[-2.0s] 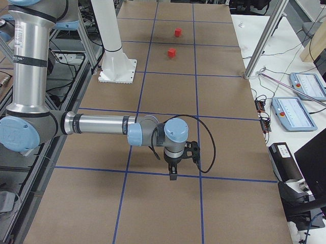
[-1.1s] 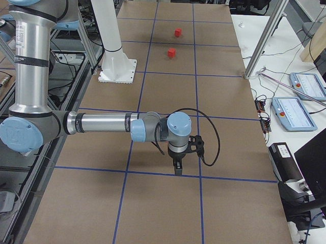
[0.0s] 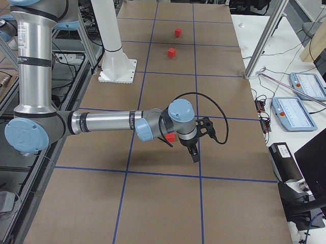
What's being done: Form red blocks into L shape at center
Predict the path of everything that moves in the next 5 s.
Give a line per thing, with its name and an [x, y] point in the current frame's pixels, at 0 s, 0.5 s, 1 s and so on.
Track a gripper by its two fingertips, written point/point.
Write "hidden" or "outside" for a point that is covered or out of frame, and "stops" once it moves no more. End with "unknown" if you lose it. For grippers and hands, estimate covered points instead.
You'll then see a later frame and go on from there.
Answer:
red block: [170, 136] [170, 136] [170, 136] [170, 136] [170, 136] [170, 136] [173, 130] [182, 112] [183, 90] [178, 71] [172, 70]
robot's right gripper: [190, 142]/[196, 159] [187, 128]/[191, 143] [183, 124]/[186, 138] [175, 125]/[177, 138] [170, 131]/[173, 143] [169, 130]/[172, 143] [170, 130]/[172, 137] [180, 112]/[182, 119] [184, 87]/[185, 92] [178, 68]/[177, 72] [171, 65]/[170, 70]

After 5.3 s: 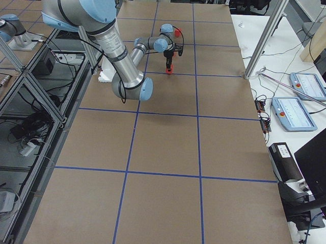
robot's left gripper: outside outside outside outside outside outside/[192, 2] [192, 19]/[188, 22] [185, 37]/[180, 40] [178, 46]/[173, 51] [175, 49]/[170, 54] [173, 51]/[169, 55]
robot's right gripper: [170, 67]/[169, 72] [170, 69]/[170, 73] [170, 69]/[169, 73] [170, 67]/[169, 73] [172, 64]/[171, 72] [186, 60]/[185, 68] [201, 76]/[203, 86] [203, 109]/[209, 121] [191, 136]/[197, 152] [190, 139]/[195, 155] [190, 139]/[195, 155]

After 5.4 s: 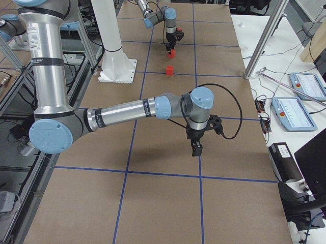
red block: [172, 53] [173, 53] [175, 56] [177, 60] [179, 64] [178, 70] stops
robot's left gripper: [173, 52]/[170, 56] [173, 52]/[171, 55] [177, 55]/[175, 59] [179, 60]/[178, 64] [180, 64]/[179, 68] [179, 68]/[178, 72] stops
robot's right gripper: [189, 139]/[194, 155] [189, 140]/[194, 155] [186, 145]/[190, 161] [184, 147]/[187, 164] stops

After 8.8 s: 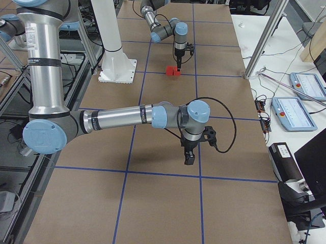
robot's left gripper: [178, 65]/[178, 72] [179, 56]/[178, 62] [182, 38]/[178, 43] [183, 26]/[178, 30] [180, 25]/[177, 30] [181, 28]/[178, 32] [181, 28]/[178, 33] [179, 31]/[176, 35] [177, 32]/[174, 36] stops

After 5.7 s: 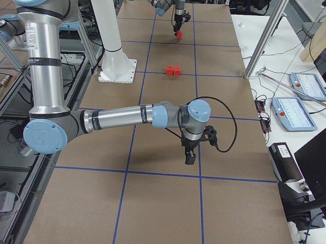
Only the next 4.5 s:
red block: [179, 35] [183, 32] [186, 31] [186, 31] [185, 32] [184, 34] [183, 42] [182, 51] [181, 56] [179, 62]
robot's left gripper: [178, 35]/[176, 37] [182, 36]/[179, 37] [188, 32]/[182, 33] [187, 32]/[182, 33] [186, 33]/[181, 33] [186, 34]/[180, 35] [186, 41]/[180, 41] [185, 51]/[179, 50] [183, 57]/[177, 56] [182, 61]/[176, 61]

